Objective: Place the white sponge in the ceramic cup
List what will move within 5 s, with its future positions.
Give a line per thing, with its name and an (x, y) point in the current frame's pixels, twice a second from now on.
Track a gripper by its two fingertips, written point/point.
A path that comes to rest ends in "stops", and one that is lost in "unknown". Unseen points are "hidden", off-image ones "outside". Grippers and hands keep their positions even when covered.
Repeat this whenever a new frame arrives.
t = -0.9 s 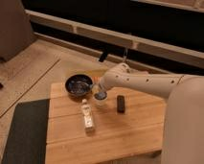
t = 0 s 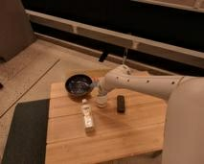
pale yellowish sponge: (96, 91) (94, 94) (92, 97) (95, 97) (97, 96) (93, 96) (98, 97) (100, 98) (104, 97) (106, 97) (106, 96)
small white cup: (102, 101) (101, 102) (101, 102) (103, 103) (105, 103) (105, 102) (106, 102) (107, 103) (109, 104) stops
robot's right gripper: (91, 95)/(103, 88) (88, 96)/(99, 89) (86, 102)/(98, 94) (93, 103)/(105, 96) (93, 99)/(105, 92) (88, 100)/(100, 93) (92, 102)/(103, 96) (94, 102)/(106, 96) (98, 101)/(110, 96) (101, 101)/(112, 96) (100, 99)/(112, 94)

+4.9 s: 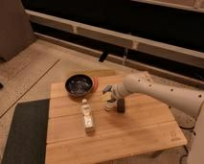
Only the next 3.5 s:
pale yellowish sponge: (106, 96) (105, 95) (102, 96) (102, 95) (101, 95) (101, 94) (99, 95) (98, 95)
small white cup: (110, 106) (107, 105) (105, 106) (105, 105) (105, 105) (105, 105) (104, 102) (107, 101)
robot's right gripper: (100, 99)/(112, 95) (99, 98)/(111, 93) (96, 99)/(108, 94) (97, 100)/(108, 93) (96, 99)/(107, 92) (94, 99)/(109, 91) stops

